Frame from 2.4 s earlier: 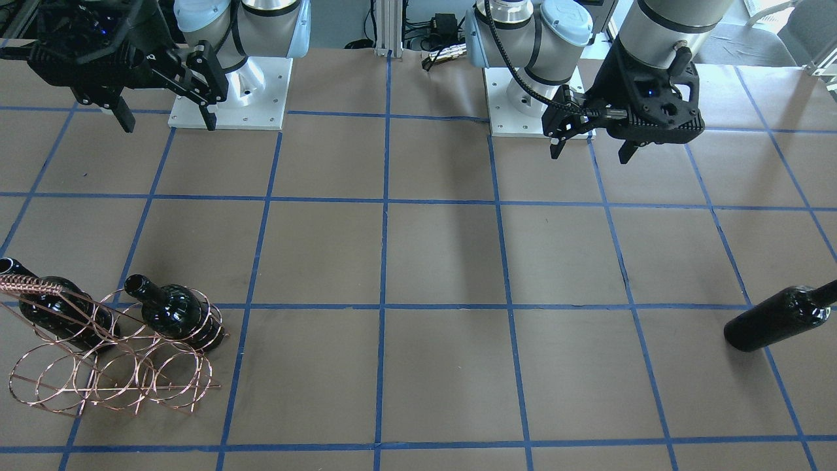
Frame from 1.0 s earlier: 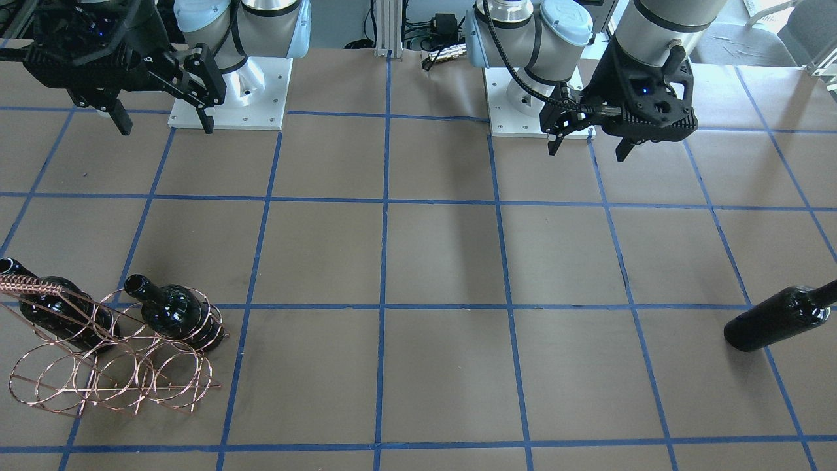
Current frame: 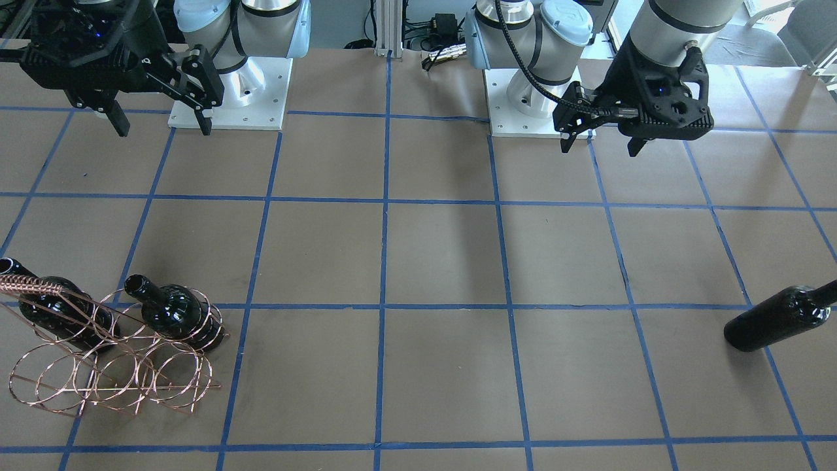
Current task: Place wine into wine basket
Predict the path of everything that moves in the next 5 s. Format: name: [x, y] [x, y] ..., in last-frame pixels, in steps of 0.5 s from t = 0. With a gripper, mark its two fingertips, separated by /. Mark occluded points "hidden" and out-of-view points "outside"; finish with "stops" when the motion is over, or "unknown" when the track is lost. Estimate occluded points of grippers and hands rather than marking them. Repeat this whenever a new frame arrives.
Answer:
dark wine bottle: [782, 317] [782, 317] [782, 317] [782, 317] [782, 317] [782, 317] [782, 317] [782, 315] [782, 313] [782, 310] [746, 311]
robot's left gripper: [628, 153]/[567, 149] [712, 172]/[651, 171] [817, 191]/[757, 190] outside/[815, 227] outside/[828, 272] outside/[819, 297] outside/[814, 299] outside/[816, 299] outside/[821, 297] outside/[821, 293] [831, 289]/[812, 288]

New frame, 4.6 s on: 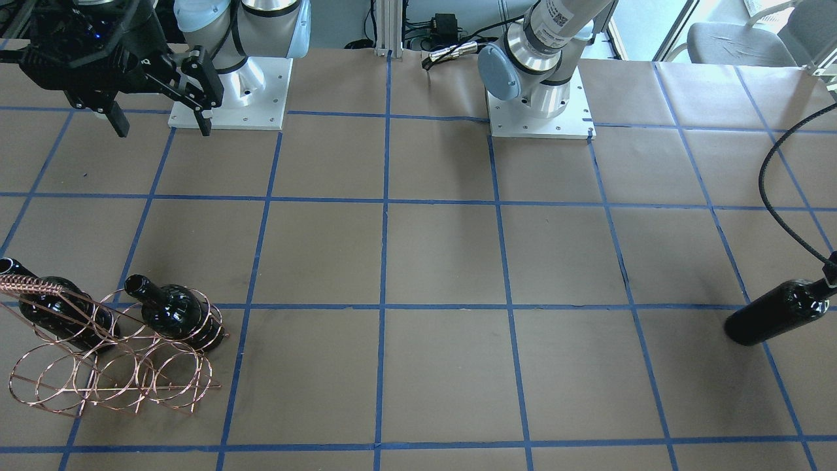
dark wine bottle: [782, 310] [738, 311] [695, 312] [643, 306] [564, 276] [536, 254] [519, 233] [501, 213] [495, 205] [493, 201] [492, 198]
robot's left gripper: outside/[821, 292] [827, 289]/[808, 288] [774, 298]/[754, 296] [690, 290]/[669, 288] [598, 259]/[579, 257] [544, 218]/[525, 216] [528, 194]/[510, 193] [522, 191]/[504, 190] [522, 192]/[504, 191] [527, 190]/[500, 189] [549, 184]/[496, 183]
robot's right gripper: [204, 135]/[126, 136] [203, 136]/[125, 136] [202, 136]/[124, 137] [200, 136]/[123, 137] [199, 136]/[122, 136] [199, 136]/[121, 136] [198, 136]/[120, 136] [198, 135]/[120, 135] [186, 132]/[106, 129] [184, 130]/[104, 126] [204, 125]/[127, 126]

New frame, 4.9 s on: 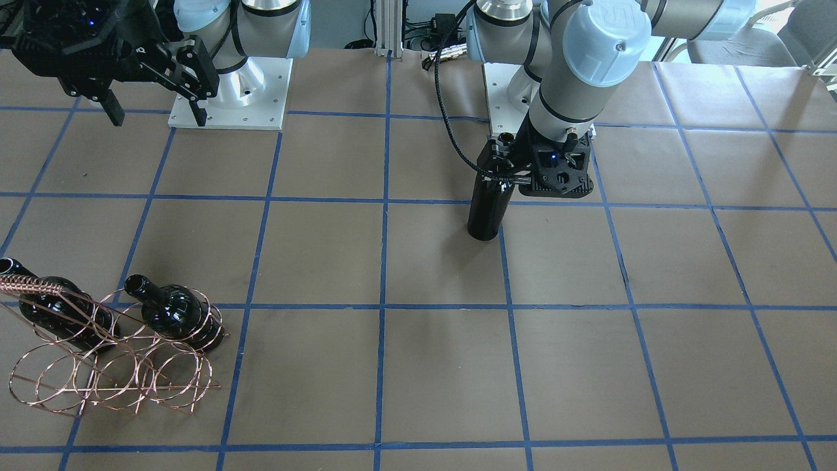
robot's left gripper: [543, 187]/[493, 185] [599, 181]/[543, 184] [714, 181]/[657, 191] [771, 170]/[715, 179] [765, 165]/[710, 171] [761, 164]/[705, 170] [758, 164]/[703, 170] [753, 163]/[698, 168] [746, 160]/[690, 165] [741, 160]/[686, 164] [732, 161]/[675, 164]
robot's right gripper: [199, 126]/[121, 125] [207, 126]/[130, 128] [213, 132]/[135, 133] [316, 134]/[244, 135] [442, 132]/[378, 132] [512, 145]/[454, 144] [534, 156]/[480, 154] [532, 163]/[481, 160] [527, 166]/[482, 165] [520, 168]/[489, 168] [515, 168]/[497, 168]

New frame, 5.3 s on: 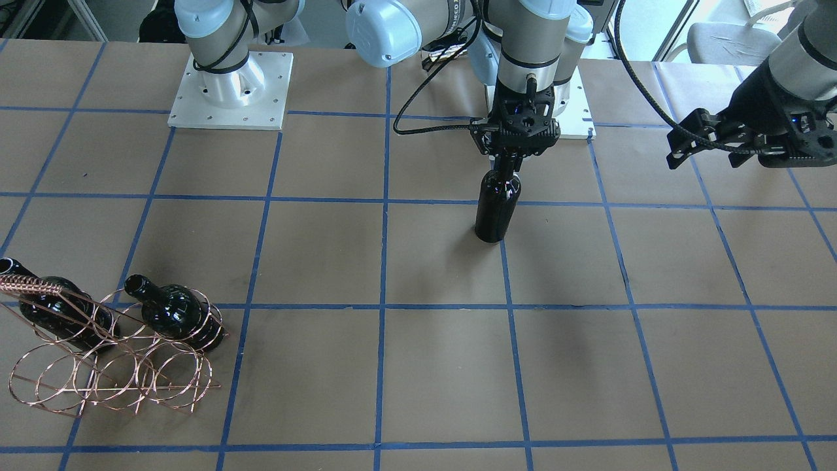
dark wine bottle: [498, 199] [461, 197] [389, 189] [246, 167] [132, 171] [83, 214] [85, 243] [87, 273] [90, 283] [92, 286] [95, 289]
robot's left gripper: [728, 163]/[671, 165] [720, 165]/[662, 167] [676, 168]/[619, 175] [632, 162]/[572, 165] [623, 165]/[564, 167] stops
robot's right gripper: [514, 168]/[496, 168] [495, 165]/[475, 165] [402, 149]/[380, 148] [244, 113]/[217, 113] [107, 106]/[77, 108] [48, 173]/[17, 177] [45, 218]/[13, 223] [51, 240]/[20, 246] [51, 248]/[21, 254] [54, 251]/[25, 257] [56, 254]/[27, 261]

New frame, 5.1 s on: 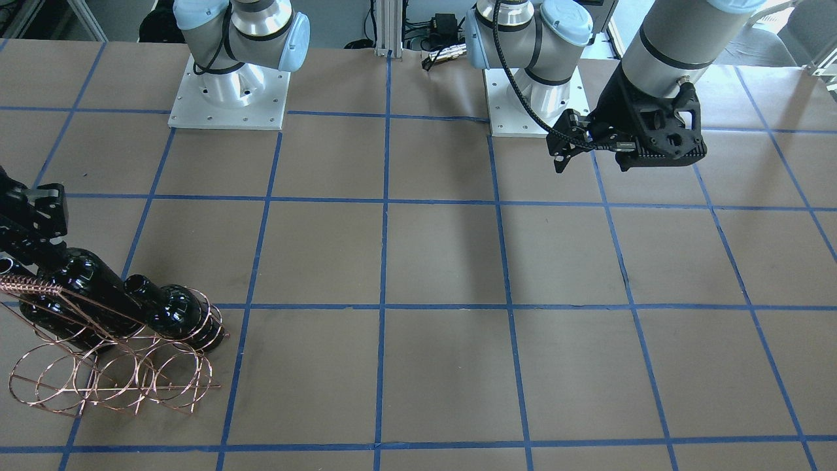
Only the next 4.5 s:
dark wine bottle: [96, 290] [104, 298] [111, 305] [117, 311] stops
robot's right gripper: [56, 256]/[27, 262] [70, 272]/[42, 279] [83, 282]/[57, 288] [98, 291]/[74, 297] [101, 296]/[62, 305] [82, 266]/[1, 281] [89, 196]/[3, 201] [186, 144]/[109, 139] [223, 138]/[148, 134] [222, 139]/[146, 137]

